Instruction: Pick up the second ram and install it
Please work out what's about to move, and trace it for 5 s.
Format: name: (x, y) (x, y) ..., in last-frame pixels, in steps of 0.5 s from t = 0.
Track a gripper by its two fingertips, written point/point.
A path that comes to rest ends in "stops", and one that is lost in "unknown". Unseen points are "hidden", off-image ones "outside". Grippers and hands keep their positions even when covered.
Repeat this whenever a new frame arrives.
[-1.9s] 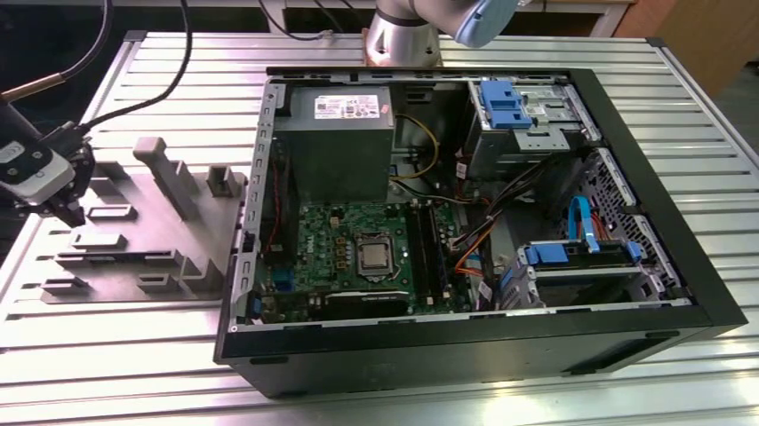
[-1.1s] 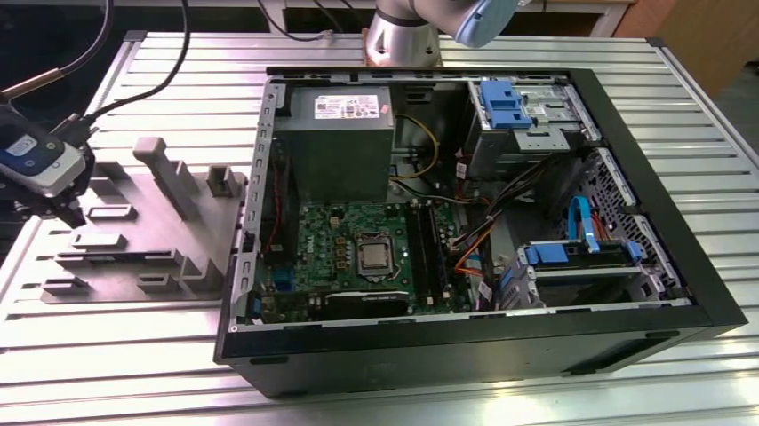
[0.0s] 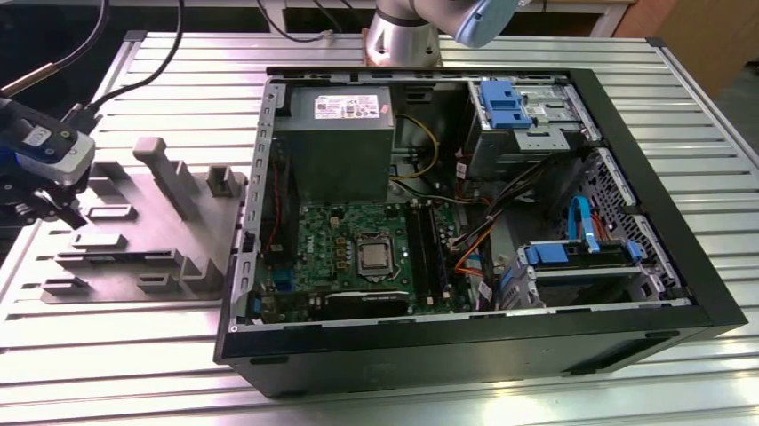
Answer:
gripper: (88, 237)/(88, 237) (88, 238)/(88, 238) (88, 239)/(88, 239) (88, 239)/(88, 239) (88, 240)/(88, 240) (88, 241)/(88, 241) (88, 242)/(88, 242) (88, 242)/(87, 242) (88, 244)/(88, 244) (93, 246)/(92, 246) (100, 248)/(100, 248)

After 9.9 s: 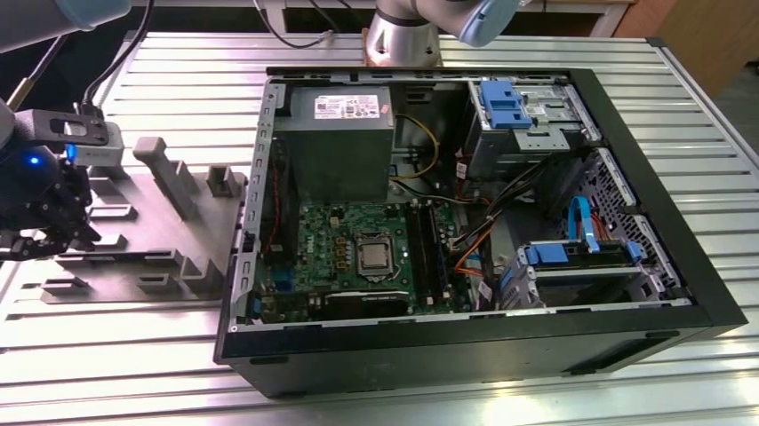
gripper: (99, 258)/(99, 259) (103, 251)/(96, 266) (104, 250)/(96, 269) (108, 254)/(101, 273) (112, 257)/(105, 276) stops

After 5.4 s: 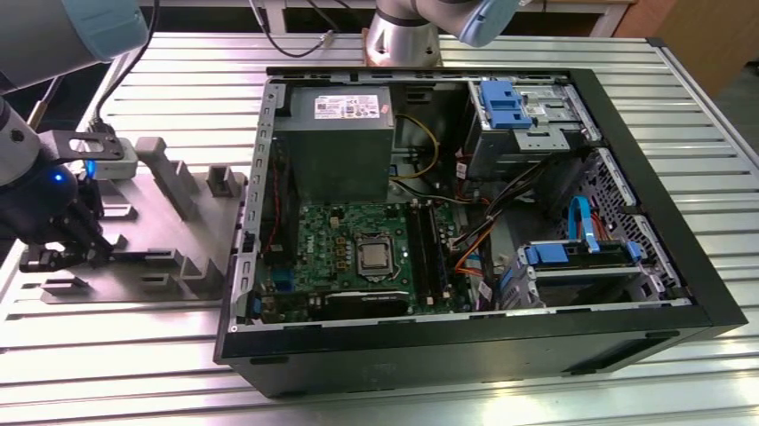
RAM stick: (117, 258) (117, 258) (117, 258) (117, 258) (117, 258) (117, 258) (115, 256) (109, 252) (105, 247) (101, 243) (97, 239)
gripper: (113, 265)/(111, 271) (113, 265)/(111, 271) (113, 265)/(111, 271) (112, 268)/(112, 269) (112, 268)/(112, 269) (113, 267)/(112, 268) (113, 267)/(112, 268) (107, 262)/(107, 264) (100, 256)/(100, 257) (93, 250)/(93, 251) (93, 250)/(93, 251)

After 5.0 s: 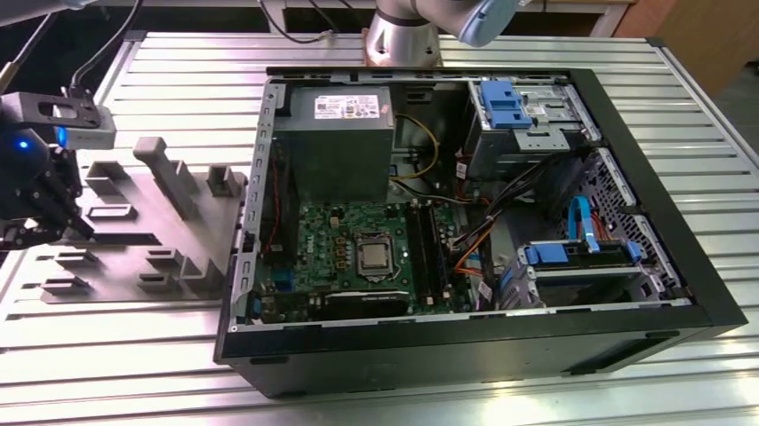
RAM stick: (97, 239) (91, 231) (84, 224) (78, 217) (70, 210) (63, 202) (58, 197) (52, 192) (44, 184) (34, 175) (23, 163)
gripper: (93, 250)/(93, 251) (89, 247)/(89, 248) (80, 238)/(79, 239) (70, 230)/(70, 231) (64, 224)/(63, 225) (57, 218)/(56, 219) (50, 211)/(49, 213) (45, 207)/(45, 208) (36, 199)/(36, 200) (28, 191)/(27, 193) (17, 182)/(16, 183)

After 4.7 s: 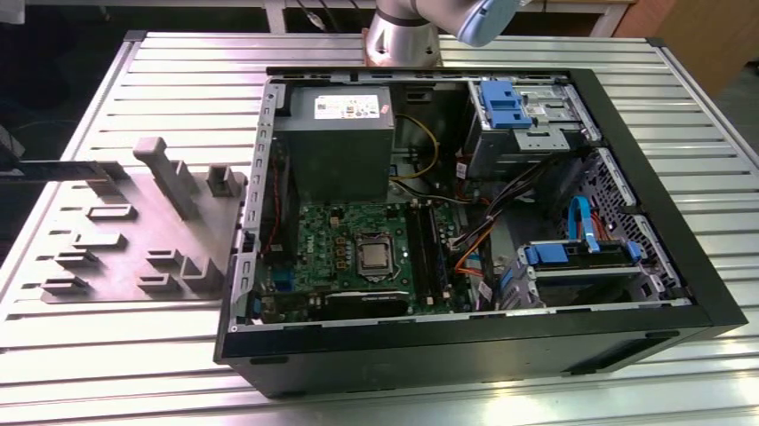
RAM stick: (30, 170) (18, 159) (11, 153) (5, 147) (5, 147) (18, 147) (35, 147) (56, 146) (77, 145) (98, 145) (122, 144)
gripper: (24, 188)/(23, 189) (12, 177)/(11, 178) (1, 168)/(0, 169) outside outside (3, 162)/(3, 163) (22, 161)/(21, 162) (40, 160)/(39, 162) (60, 159)/(60, 161) (86, 159)/(85, 160) (111, 158)/(111, 159)

